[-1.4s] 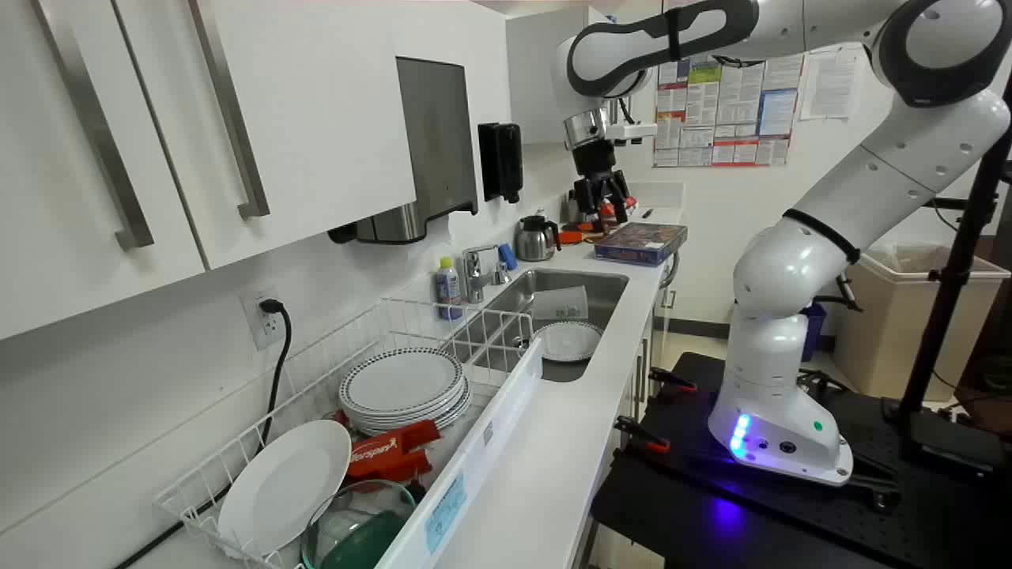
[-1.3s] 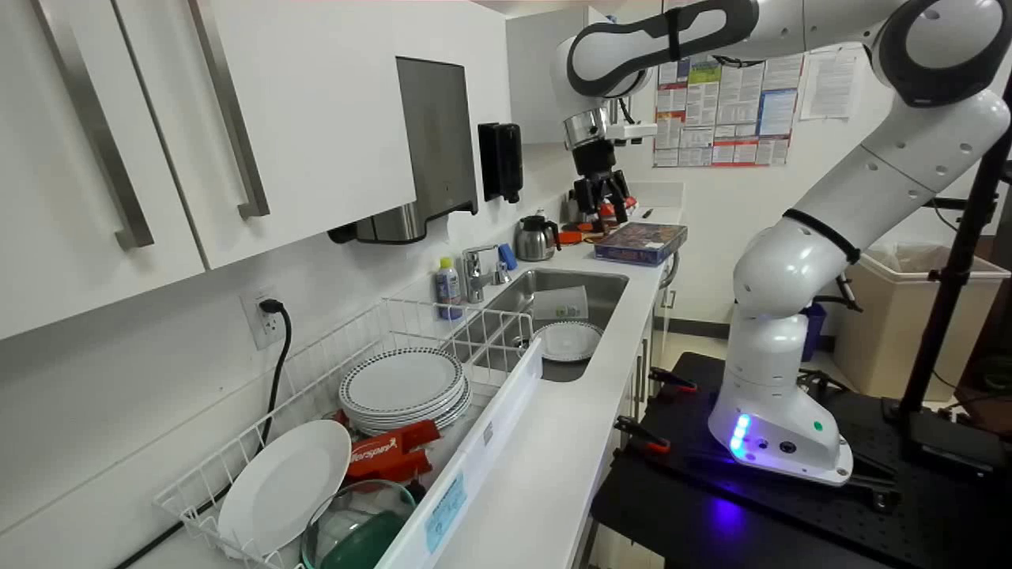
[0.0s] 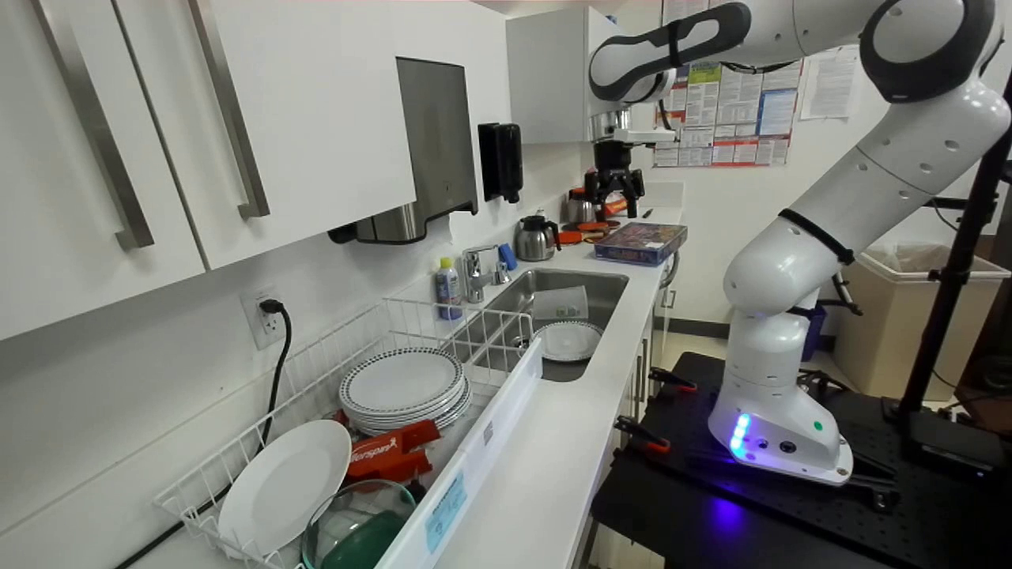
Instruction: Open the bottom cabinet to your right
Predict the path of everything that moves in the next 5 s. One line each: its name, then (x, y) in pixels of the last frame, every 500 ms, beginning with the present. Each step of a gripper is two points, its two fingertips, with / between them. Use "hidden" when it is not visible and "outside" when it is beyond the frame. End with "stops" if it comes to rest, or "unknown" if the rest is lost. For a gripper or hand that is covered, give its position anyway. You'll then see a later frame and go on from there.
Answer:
gripper: (628, 219)/(601, 223) (668, 249)/(636, 247) (677, 260)/(644, 257) (679, 262)/(645, 258) (699, 277)/(668, 266) (705, 312)/(681, 297) (705, 315)/(682, 300) (718, 327)/(695, 313) (712, 356)/(695, 341) (691, 368)/(679, 352) (687, 367)/(675, 352)

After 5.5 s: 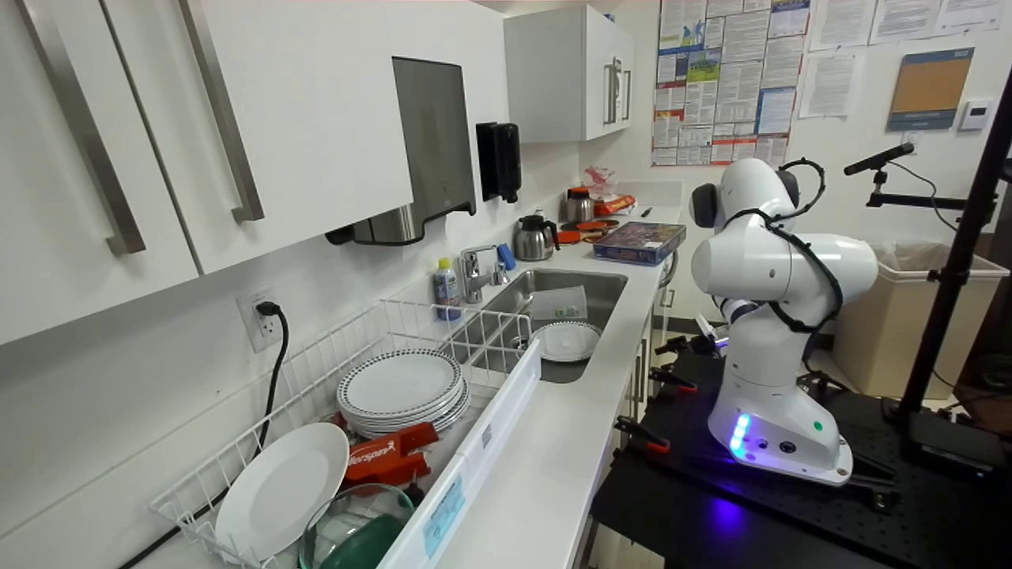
gripper: (663, 370)/(657, 353) (652, 370)/(649, 353) (646, 366)/(646, 350) (644, 366)/(645, 350) (642, 364)/(644, 349) (640, 363)/(643, 348) (638, 360)/(639, 350) (637, 359)/(637, 357) (639, 359)/(639, 357) (650, 360)/(650, 358) (666, 362)/(665, 359)

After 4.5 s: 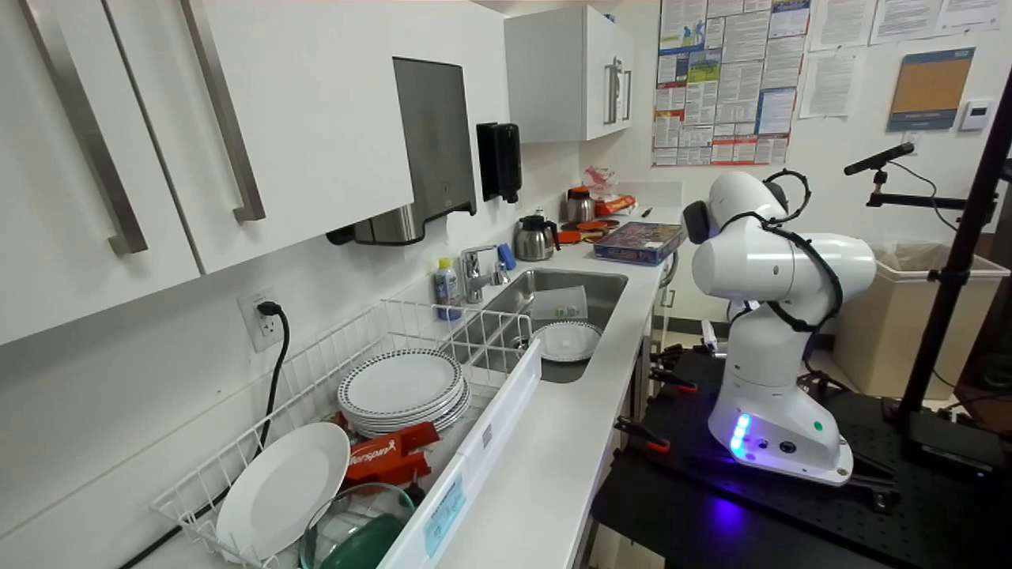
white cabinet door with metal handle: (653, 362) (660, 363) (668, 363) (680, 360) (689, 356) stops
gripper: (651, 360)/(651, 358) (667, 362)/(666, 360) (687, 362)/(686, 360) (724, 365)/(723, 362) (746, 357)/(737, 344) (771, 327)/(751, 312) (787, 273)/(762, 260) (771, 243)/(745, 229) (760, 240)/(733, 225) (757, 235)/(730, 220) (743, 216)/(714, 202)

